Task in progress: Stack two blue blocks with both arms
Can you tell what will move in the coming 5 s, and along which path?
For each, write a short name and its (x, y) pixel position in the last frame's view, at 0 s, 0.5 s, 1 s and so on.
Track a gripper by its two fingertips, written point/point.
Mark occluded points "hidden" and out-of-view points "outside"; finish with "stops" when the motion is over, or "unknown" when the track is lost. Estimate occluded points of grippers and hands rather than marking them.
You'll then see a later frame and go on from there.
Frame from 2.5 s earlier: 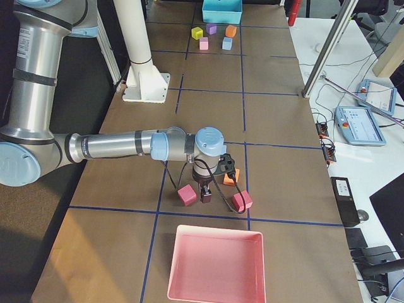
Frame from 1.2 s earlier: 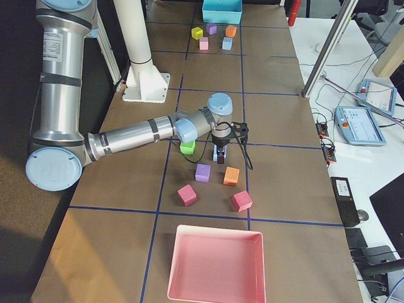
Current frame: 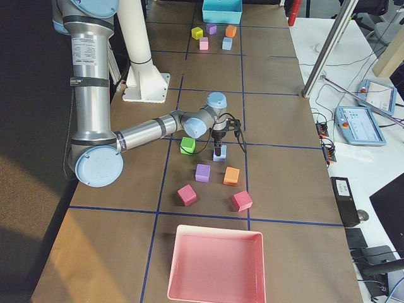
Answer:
light blue block: (220, 153) (221, 148) (223, 143) (226, 130) (229, 94) (227, 90) (226, 86) stops
robot's left gripper: outside/(216, 4) outside/(216, 4) outside/(216, 4) outside/(216, 4) outside/(216, 4) outside/(216, 4) outside/(216, 4) outside/(216, 3) outside/(224, 1) (232, 2)/(231, 7) (228, 22)/(226, 27)
robot's right gripper: (219, 142)/(219, 156) (218, 145)/(218, 159) (220, 148)/(220, 158) (226, 127)/(226, 136) (228, 88)/(228, 94) (226, 84)/(226, 90) (226, 82)/(225, 90) (237, 74)/(237, 83) (256, 96)/(262, 108) (240, 148)/(250, 165) (212, 180)/(219, 200)

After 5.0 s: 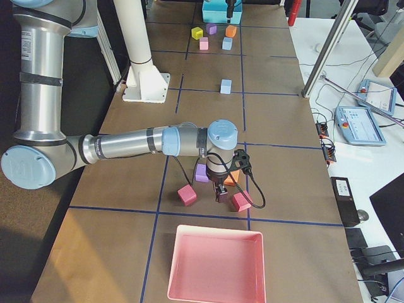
light blue block: (227, 44) (227, 44) (227, 44) (228, 45) (230, 49) (233, 53) (230, 63) (228, 73) (227, 78) stops
robot's left gripper: (228, 21)/(226, 26) (226, 38)/(224, 43) (226, 42)/(223, 48) (227, 46)/(224, 51) (228, 46)/(227, 50) (233, 55)/(232, 60) (229, 72)/(228, 77) (227, 77)/(226, 82) (227, 78)/(226, 83) (228, 75)/(227, 83) (234, 56)/(233, 64)

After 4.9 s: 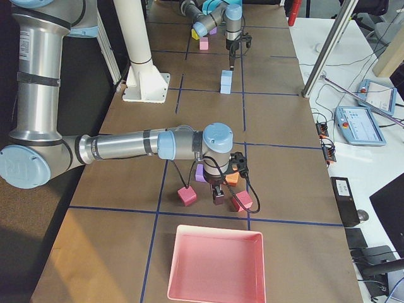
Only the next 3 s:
robot's left gripper: (231, 64)/(231, 72) (238, 33)/(235, 40) (235, 1)/(231, 7) outside/(218, 3) stops

